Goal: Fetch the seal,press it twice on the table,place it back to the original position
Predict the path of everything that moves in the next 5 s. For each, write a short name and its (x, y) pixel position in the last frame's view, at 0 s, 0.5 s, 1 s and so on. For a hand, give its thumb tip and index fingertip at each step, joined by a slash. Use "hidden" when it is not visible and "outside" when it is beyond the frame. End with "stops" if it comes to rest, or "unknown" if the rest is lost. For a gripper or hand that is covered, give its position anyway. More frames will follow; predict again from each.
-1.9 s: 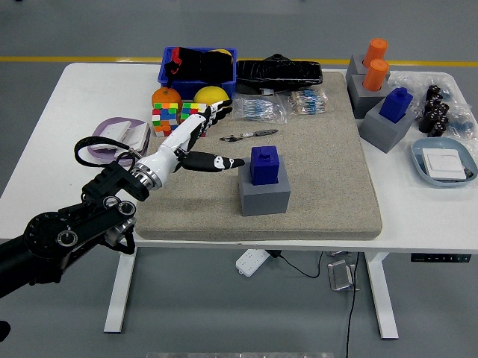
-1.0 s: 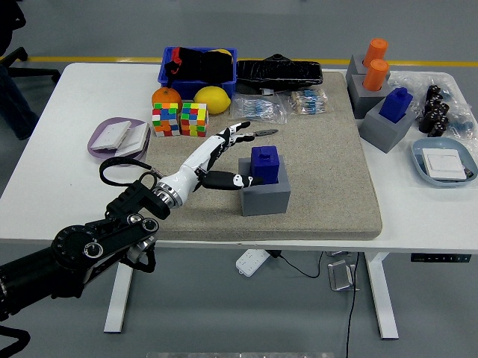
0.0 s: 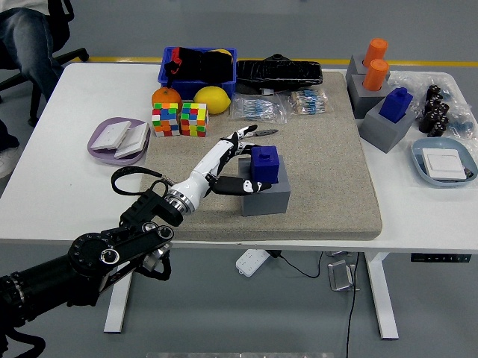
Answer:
dark blue square seal: (264, 165) (264, 165) (264, 164) (266, 163) (265, 156) (224, 132) (202, 143) (190, 159) (184, 166) (204, 149) (247, 146)
black and white robot hand: (271, 186)/(257, 127) (270, 183)/(255, 126) (268, 176)/(253, 122) (268, 169)/(254, 118) (269, 160)/(254, 111) (228, 135)/(208, 89) (206, 145)/(186, 104) (194, 163)/(176, 125) (188, 172)/(171, 135) (208, 157)/(191, 116) (250, 156)/(240, 108)

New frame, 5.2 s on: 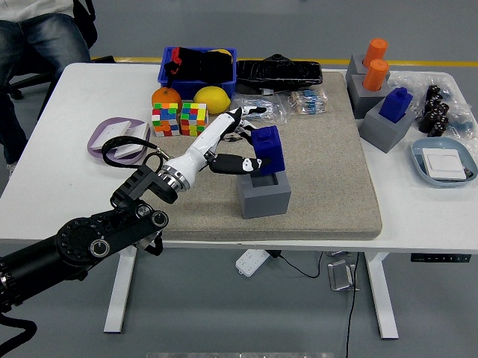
dark blue square seal: (267, 151) (268, 157) (265, 162) (264, 164) (264, 164) (264, 163) (265, 163) (268, 163) (266, 164) stops
black and white robot hand: (270, 161)/(265, 110) (270, 168)/(268, 118) (268, 172)/(266, 123) (266, 176)/(265, 127) (266, 176)/(266, 127) (266, 173)/(268, 124) (267, 174)/(271, 125) (271, 173)/(275, 124) (268, 175)/(273, 127) stops

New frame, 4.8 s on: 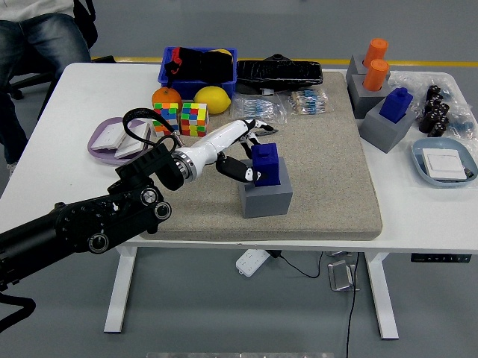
dark blue square seal: (266, 164) (262, 163) (259, 162) (263, 154) (260, 160) (260, 165) stops
black and white robot hand: (267, 176)/(273, 129) (264, 175)/(270, 128) (259, 173)/(268, 127) (264, 166)/(273, 118) (259, 173)/(271, 126) (259, 179)/(273, 132) (263, 180)/(277, 134) (263, 178)/(277, 132) (265, 179)/(278, 131) (278, 160)/(276, 110) (189, 79)/(194, 46)

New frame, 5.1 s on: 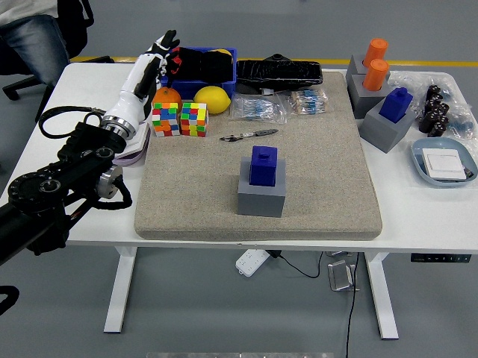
black and white robot hand: (166, 60)/(174, 31) (113, 42)/(94, 33) (95, 51)/(68, 38) (89, 42)/(63, 30) (89, 36)/(63, 25) (91, 35)/(66, 25) (93, 35)/(70, 25) (91, 34)/(69, 25) (94, 40)/(72, 30) stops

